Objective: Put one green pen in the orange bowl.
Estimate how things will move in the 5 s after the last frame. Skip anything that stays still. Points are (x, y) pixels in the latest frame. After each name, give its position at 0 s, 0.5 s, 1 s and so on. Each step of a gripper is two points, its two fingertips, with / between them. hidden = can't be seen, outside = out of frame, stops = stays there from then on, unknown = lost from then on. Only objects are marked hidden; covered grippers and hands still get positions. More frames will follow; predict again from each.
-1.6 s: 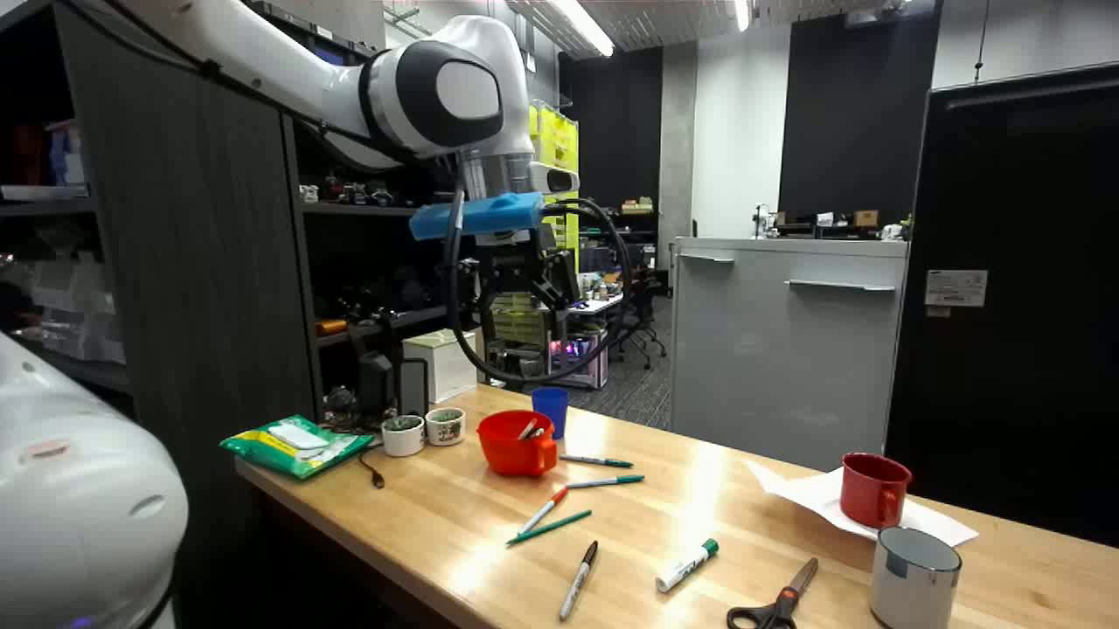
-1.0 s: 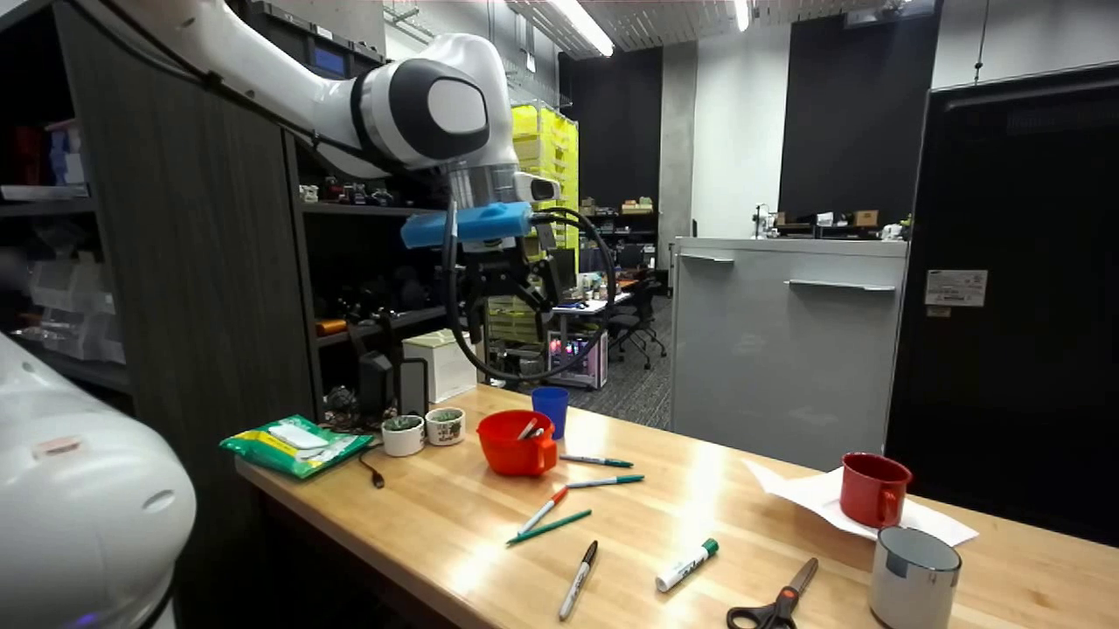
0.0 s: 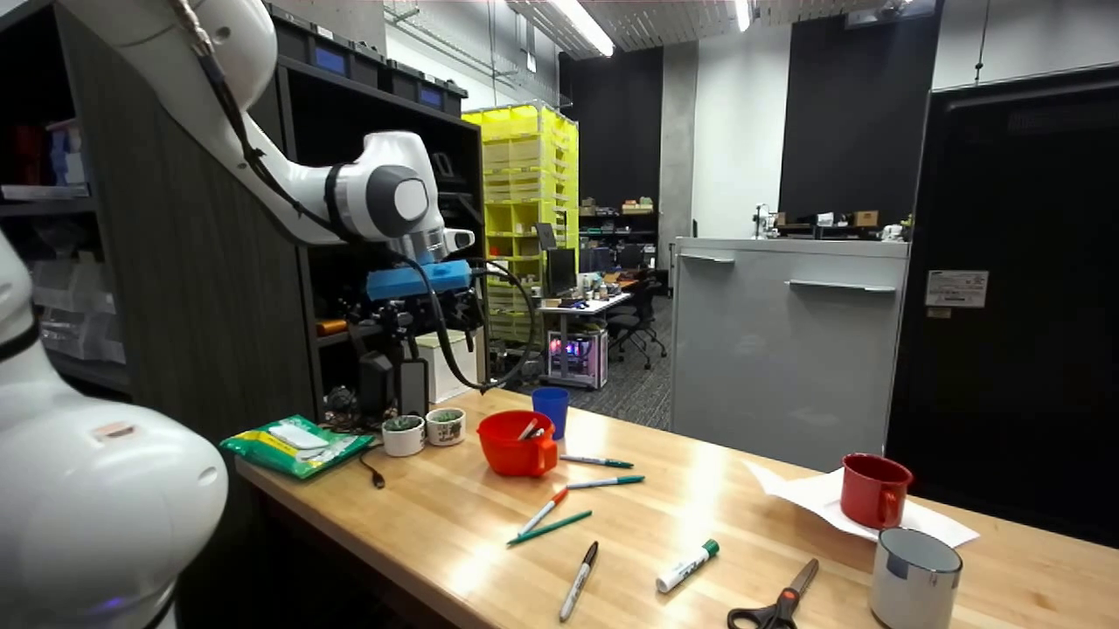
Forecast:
gripper: (471, 351)/(421, 358) (474, 350)/(426, 356) (475, 355)/(429, 360) (480, 359)/(438, 362) (505, 364)/(467, 367) (520, 366)/(483, 371) (519, 372)/(481, 377) (513, 372)/(475, 376) (508, 372)/(470, 377) (474, 373)/(434, 375) (471, 374)/(431, 376)

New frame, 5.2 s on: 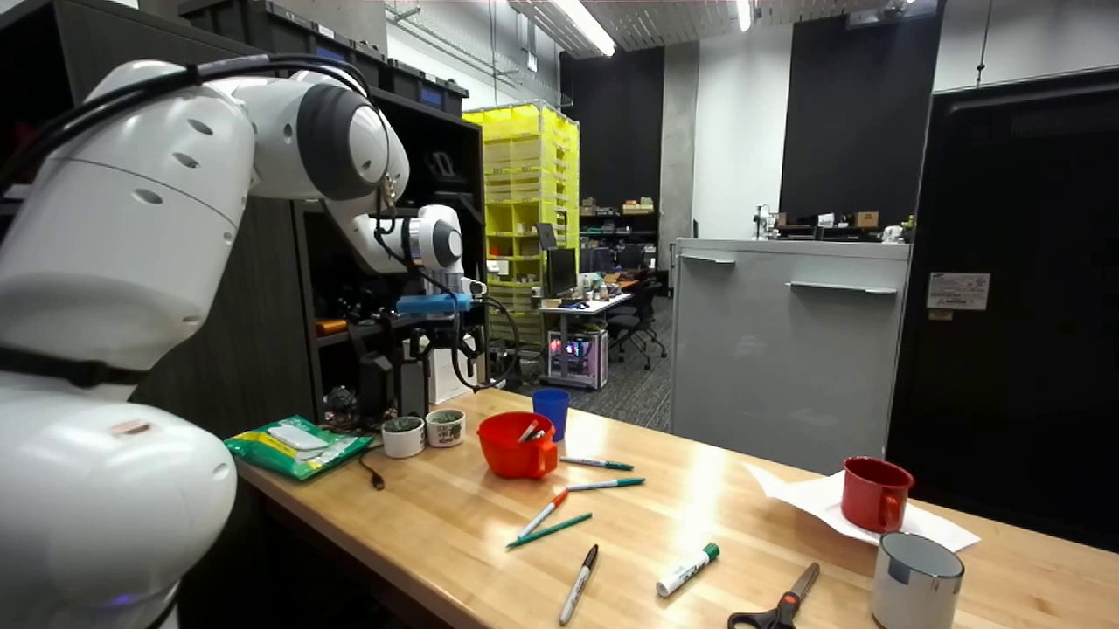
blue plastic cup: (549, 414) (549, 414) (549, 414) (549, 414) (549, 414) (549, 414) (549, 414) (552, 415) (556, 416) (565, 417) (571, 418)
gripper: (471, 374)/(431, 376) (471, 374)/(431, 376) (471, 375)/(431, 376) (483, 380)/(444, 381) (501, 385)/(462, 385) (512, 390)/(475, 389) (521, 394)/(484, 392) (530, 400)/(494, 399) (535, 401)/(498, 400) (545, 403)/(508, 404) (551, 404)/(514, 404)

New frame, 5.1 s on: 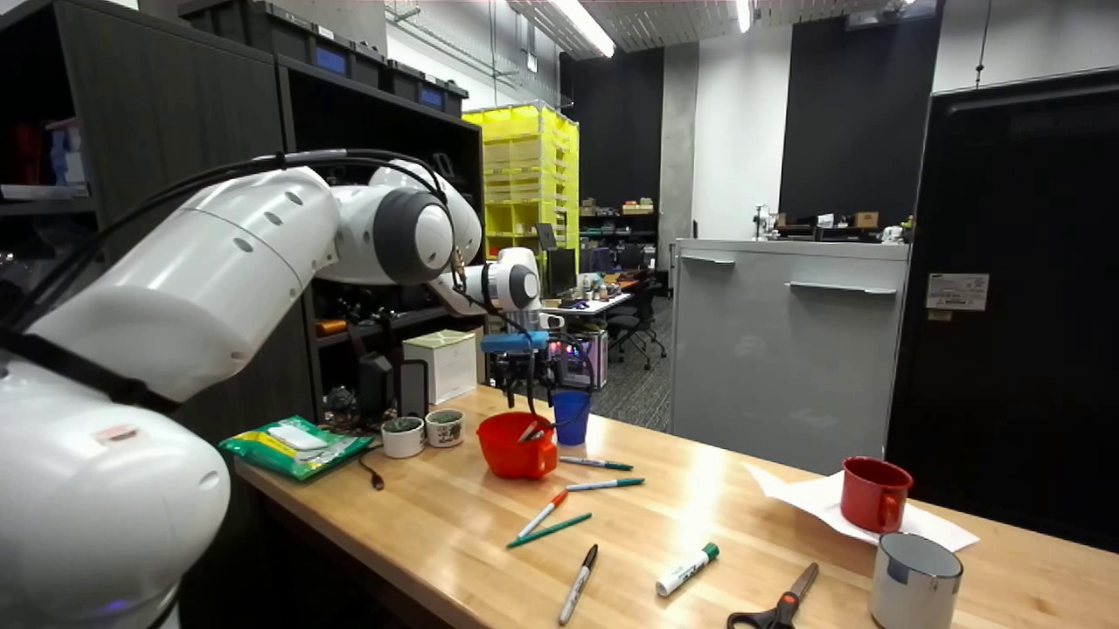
green pen: hidden hidden hidden hidden hidden hidden hidden hidden (540, 372) (526, 351) (520, 350)
gripper: (550, 404)/(514, 404) (541, 405)/(505, 407) (540, 412)/(504, 413) (541, 417)/(504, 419) (534, 423)/(498, 425) (522, 424)/(496, 424) (503, 423)/(497, 423) (506, 418)/(500, 418) (547, 370)/(541, 371) (543, 341)/(538, 342) (532, 341)/(527, 341)

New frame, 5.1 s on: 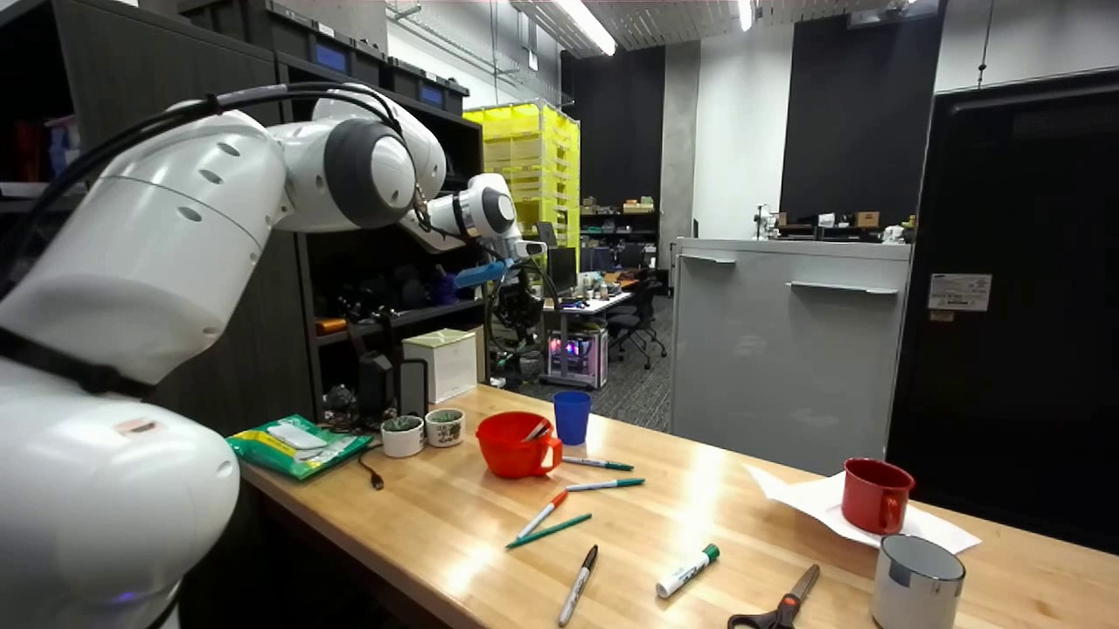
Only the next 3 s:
green pen: (519, 351) (519, 386) (518, 428) stops
gripper: (531, 343)/(526, 344) (533, 374)/(528, 374) (532, 415)/(526, 415) (524, 441)/(504, 440) (522, 419)/(486, 420) (487, 377)/(453, 378) (463, 333)/(440, 334)

